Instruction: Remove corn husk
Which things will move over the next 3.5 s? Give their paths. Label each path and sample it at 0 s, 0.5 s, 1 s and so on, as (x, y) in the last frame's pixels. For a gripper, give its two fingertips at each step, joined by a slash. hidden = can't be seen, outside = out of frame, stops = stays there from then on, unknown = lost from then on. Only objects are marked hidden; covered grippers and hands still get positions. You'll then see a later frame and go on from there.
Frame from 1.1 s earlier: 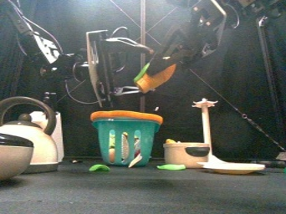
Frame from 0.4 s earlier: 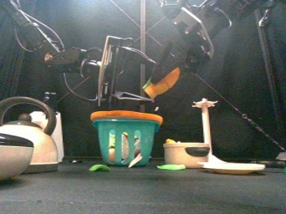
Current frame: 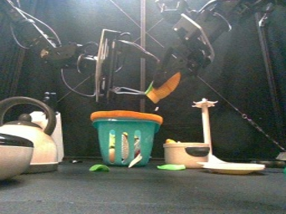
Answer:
yellow toy corn cob: (164, 87) (164, 89) (164, 91) (165, 94) (164, 94) (164, 95) stops
green corn husk leaf: (149, 88) (149, 90) (149, 93) (150, 96) (148, 96) (149, 98) (150, 107) (149, 113)
left gripper: (160, 61)/(155, 95) (158, 65)/(154, 102) (158, 69)/(155, 108) (159, 75)/(154, 109) (157, 74)/(153, 107) (155, 85)/(152, 105) (152, 101)/(151, 106) (150, 104)/(148, 109)
right gripper: (154, 85)/(165, 86) (154, 87)/(165, 88) (154, 89)/(165, 90) (155, 92)/(166, 93) (155, 91)/(165, 93) (155, 92)/(166, 93) stops

